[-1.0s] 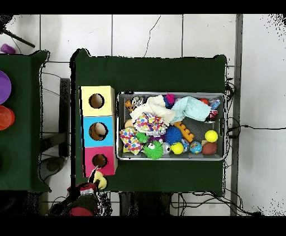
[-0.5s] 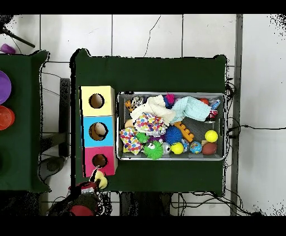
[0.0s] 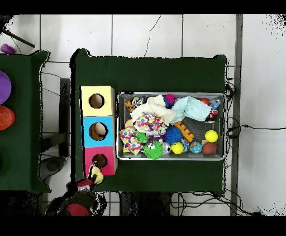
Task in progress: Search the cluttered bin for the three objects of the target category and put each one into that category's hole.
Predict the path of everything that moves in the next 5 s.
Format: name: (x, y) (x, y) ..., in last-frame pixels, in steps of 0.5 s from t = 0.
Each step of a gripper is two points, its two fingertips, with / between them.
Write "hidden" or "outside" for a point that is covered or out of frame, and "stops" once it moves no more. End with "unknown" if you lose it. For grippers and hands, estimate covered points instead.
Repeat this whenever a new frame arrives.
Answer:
yellow plush toy: (96, 174) (97, 168) (99, 167) (99, 165) (99, 163) (100, 162) (101, 160) (101, 160) (101, 161) stops
gripper: (98, 178)/(98, 178) (99, 172)/(99, 172) (101, 170)/(101, 170) (100, 167)/(100, 167) (100, 166)/(100, 166) (100, 163)/(100, 163) (105, 161)/(105, 161) (105, 156)/(105, 159) (105, 155)/(105, 160) (104, 157)/(104, 162) (101, 163)/(101, 168)

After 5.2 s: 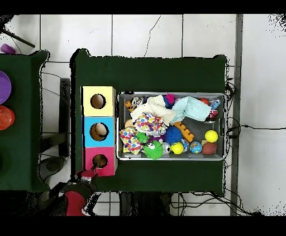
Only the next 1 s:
gripper: (99, 167)/(99, 174) (100, 170)/(101, 177) (103, 179)/(103, 179)

